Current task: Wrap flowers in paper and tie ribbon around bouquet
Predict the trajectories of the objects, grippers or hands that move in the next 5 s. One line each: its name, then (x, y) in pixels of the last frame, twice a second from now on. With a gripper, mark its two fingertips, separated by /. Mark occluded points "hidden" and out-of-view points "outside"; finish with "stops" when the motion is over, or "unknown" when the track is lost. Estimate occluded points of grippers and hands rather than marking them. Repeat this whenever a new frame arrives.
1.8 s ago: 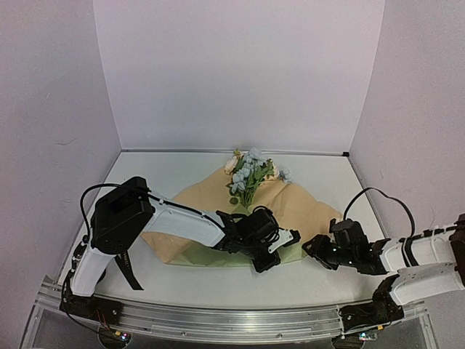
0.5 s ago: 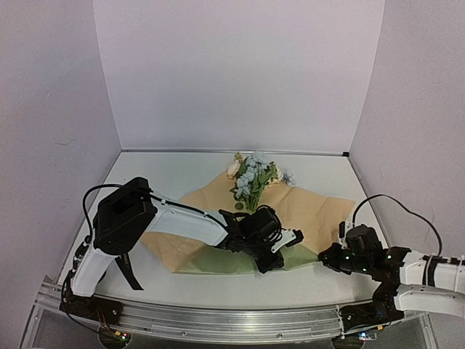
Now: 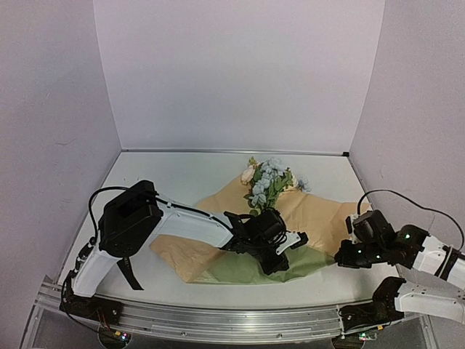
green and tan wrapping paper: (254, 233) (254, 233) (253, 235) (251, 235) (240, 236) (232, 237) stops
robot's left gripper: (287, 269)/(287, 270) (283, 267)/(283, 268) (260, 252)/(261, 252) (223, 274)/(224, 275) (226, 272)/(226, 273) (225, 269)/(226, 270) (225, 258)/(226, 259) (208, 227)/(216, 227) (223, 216)/(233, 211) (231, 220)/(241, 214) (241, 220)/(244, 218)
robot's right gripper: (336, 257)/(336, 257) (330, 247)/(330, 247) (332, 247)/(332, 247) (333, 247)/(333, 247) (299, 237)/(299, 237) (253, 244)/(255, 244) (235, 244)/(247, 246) (241, 247)/(245, 248) (247, 254)/(250, 254) (254, 256)/(257, 256) (268, 260)/(273, 259)

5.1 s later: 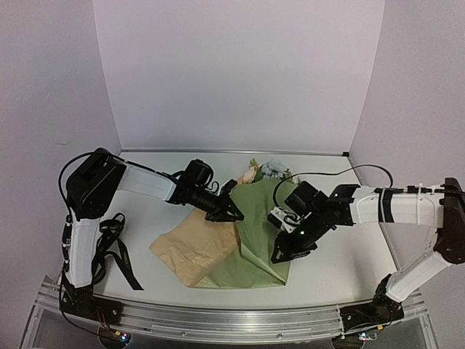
robot's left gripper: (242, 219)/(244, 219) (244, 219)/(245, 218) (244, 218)/(245, 217) (245, 217)/(245, 216) (243, 218)/(243, 218) (231, 232)/(231, 232) (229, 233)/(229, 233) (223, 229)/(229, 228) (241, 240)/(246, 241) (235, 260)/(236, 261) (236, 260)/(236, 260)
robot's right gripper: (273, 261)/(280, 259) (277, 271)/(288, 255) (270, 269)/(281, 251) (272, 272)/(283, 252) (273, 272)/(286, 251) (277, 267)/(291, 258) (265, 268)/(270, 268) (262, 268)/(266, 269) (260, 268)/(264, 269) (262, 264)/(266, 266) (268, 245)/(272, 248)

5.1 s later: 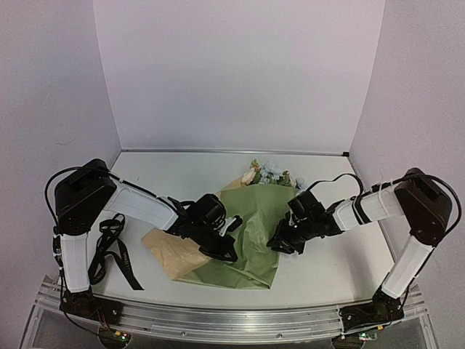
robot's left gripper: (236, 260)/(236, 260) (235, 260)/(236, 260) (235, 260)/(235, 260) (235, 259)/(235, 259) (235, 259)/(235, 259) (235, 259)/(235, 259) (235, 259)/(235, 259) (235, 259)/(235, 259) (235, 259)/(235, 259) (227, 242)/(232, 244) (178, 261)/(188, 259)
robot's right gripper: (268, 244)/(272, 247) (276, 223)/(279, 227) (285, 200)/(287, 205) (277, 203)/(280, 208) (269, 249)/(273, 253) (281, 239)/(284, 242) (275, 237)/(279, 241) (264, 273)/(268, 276) (265, 283)/(269, 285) (260, 269)/(265, 270) (242, 265)/(246, 265)

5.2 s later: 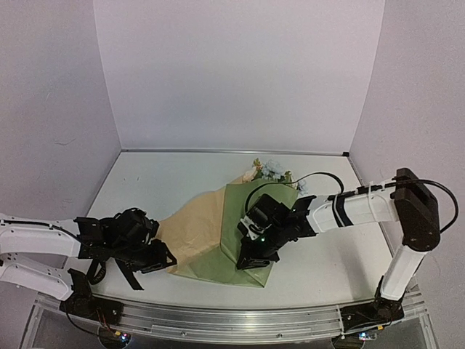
green and tan wrapping paper: (225, 233) (225, 232) (225, 232) (225, 232) (225, 232) (232, 230) (239, 227) (246, 225) (248, 225) stops
robot's left gripper: (165, 265)/(175, 262) (158, 270)/(170, 264) (150, 266)/(162, 259) (151, 252)/(161, 245) (157, 251)/(160, 248) (165, 223)/(165, 223) (196, 202)/(196, 202) (217, 203)/(217, 203) (222, 206)/(222, 206) (242, 211)/(242, 211) (258, 228)/(258, 228)
robot's right gripper: (238, 267)/(242, 267) (231, 270)/(234, 270) (226, 269)/(229, 269) (224, 269)/(227, 269) (223, 268)/(226, 268) (221, 268)/(224, 268) (219, 267)/(223, 267) (220, 268)/(227, 268) (231, 273)/(238, 272) (263, 271)/(272, 269) (278, 235)/(294, 239)

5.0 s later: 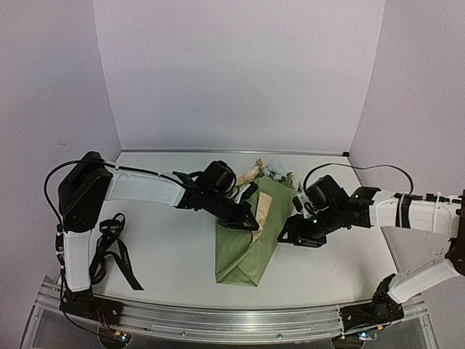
robot's left gripper: (257, 228)/(258, 228) (263, 224)/(263, 224) (265, 227)/(265, 227) (265, 230)/(266, 230) (266, 231)/(266, 232) (266, 233)/(266, 233) (265, 231)/(268, 232) (242, 233)/(247, 236) (228, 263)/(230, 264) stops
robot's right gripper: (279, 239)/(294, 242) (265, 197)/(282, 207) (264, 203)/(280, 212) (264, 203)/(275, 210) (264, 207)/(273, 213) (265, 211)/(278, 220) (268, 214)/(269, 215) (269, 215)/(269, 215) (268, 217)/(273, 220) (268, 236)/(277, 238) (250, 255)/(254, 256)

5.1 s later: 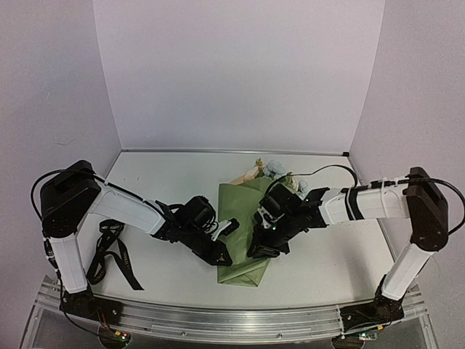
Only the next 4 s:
robot's left gripper: (229, 263)/(231, 264) (229, 264)/(231, 265) (225, 277)/(226, 278) (224, 253)/(226, 253) (223, 248)/(225, 247) (225, 230)/(227, 228) (222, 208)/(224, 206) (217, 189)/(220, 187) (216, 203)/(219, 201)
robot's right gripper: (248, 255)/(253, 256) (251, 268)/(254, 269) (250, 268)/(254, 269) (252, 269)/(255, 270) (252, 269)/(256, 270) (253, 269)/(256, 270) (254, 271)/(257, 271) stops

